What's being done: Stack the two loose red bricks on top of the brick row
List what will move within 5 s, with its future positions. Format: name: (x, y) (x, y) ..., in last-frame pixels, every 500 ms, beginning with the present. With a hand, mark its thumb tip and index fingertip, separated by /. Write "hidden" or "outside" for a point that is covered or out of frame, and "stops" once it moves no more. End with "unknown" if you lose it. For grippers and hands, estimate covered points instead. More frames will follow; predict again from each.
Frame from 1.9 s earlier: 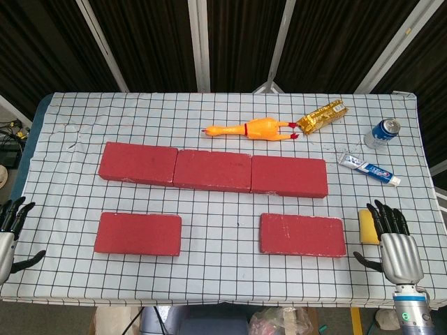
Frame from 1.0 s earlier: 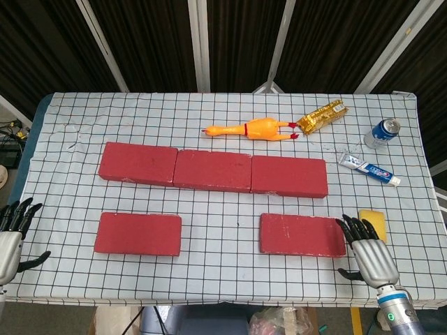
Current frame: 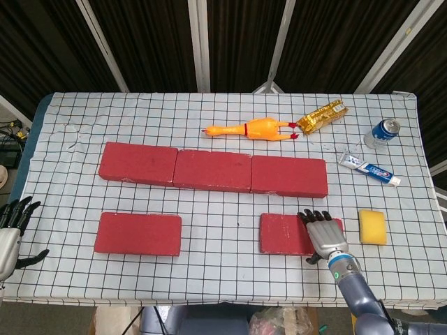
scuffed red brick: (302, 235) (302, 235) (303, 234) (304, 228) (300, 208) (277, 181) (250, 167) (242, 166) (240, 166) (242, 165) (245, 166)
left robot hand: (49, 251)/(40, 202) (48, 250)/(40, 202) (48, 250)/(40, 203) (47, 251)/(39, 203) (46, 251)/(38, 203) (44, 248)/(35, 201) (42, 246)/(32, 200) (39, 246)/(29, 199) stops
right robot hand: (307, 260)/(298, 213) (302, 258)/(292, 211) (302, 256)/(294, 211) (303, 249)/(296, 205) (299, 229)/(293, 185) (276, 202)/(271, 158) (249, 186)/(244, 144) (241, 184)/(236, 144) (239, 184)/(234, 143) (241, 183)/(237, 142) (243, 183)/(239, 142)

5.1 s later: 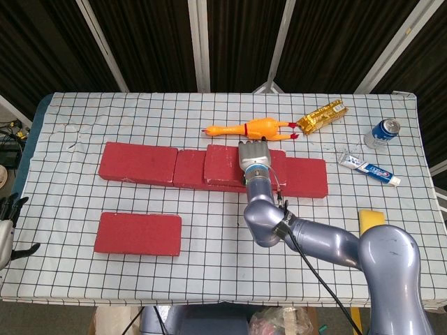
left robot hand: (40, 244)/(29, 198) (40, 244)/(29, 198) (40, 244)/(29, 198) (40, 244)/(29, 198) (40, 244)/(29, 198) (45, 246)/(35, 199) (57, 251)/(51, 203) (81, 254)/(85, 205) (102, 256)/(114, 208) (117, 255)/(132, 210) (129, 252)/(143, 208)
right robot hand: (244, 184)/(240, 142) (245, 184)/(241, 144) (244, 185)/(240, 144) (244, 185)/(241, 143) (247, 182)/(243, 138) (278, 185)/(276, 136) (328, 215)/(331, 164) (352, 248)/(359, 198) (360, 260)/(369, 211) stops

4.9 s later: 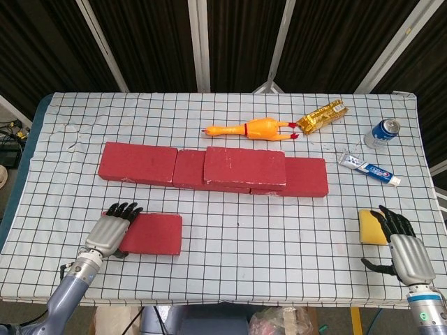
red brick: (139, 234) (141, 231) (139, 225) (142, 201) (149, 174) (150, 156) (153, 157) (152, 156) (154, 157) (159, 159) (162, 160)
left robot hand: (128, 253)/(142, 209) (131, 251)/(146, 207) (131, 245)/(144, 203) (130, 222)/(144, 178) (136, 193)/(153, 150) (137, 174)/(153, 133) (140, 172)/(158, 134) (140, 171)/(157, 133) (143, 172)/(159, 135) (148, 173)/(163, 136) (151, 174)/(166, 137)
right robot hand: (362, 259)/(371, 211) (364, 259)/(374, 211) (363, 259)/(372, 211) (363, 258)/(373, 210) (364, 255)/(376, 209) (365, 253)/(377, 207) (369, 251)/(383, 206) (368, 250)/(381, 206) (369, 250)/(382, 206) (370, 249)/(384, 205) (371, 249)/(386, 205)

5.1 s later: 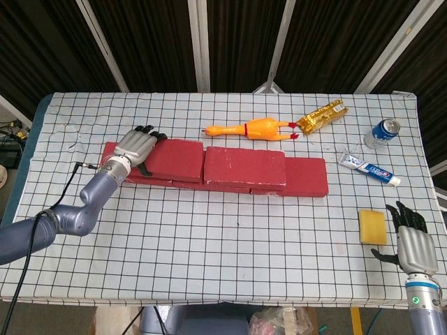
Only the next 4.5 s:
robot's left hand: (158, 156) (159, 157) (162, 158) (162, 157) (163, 157) (164, 158) (166, 157) (166, 156) (168, 155) (150, 158)

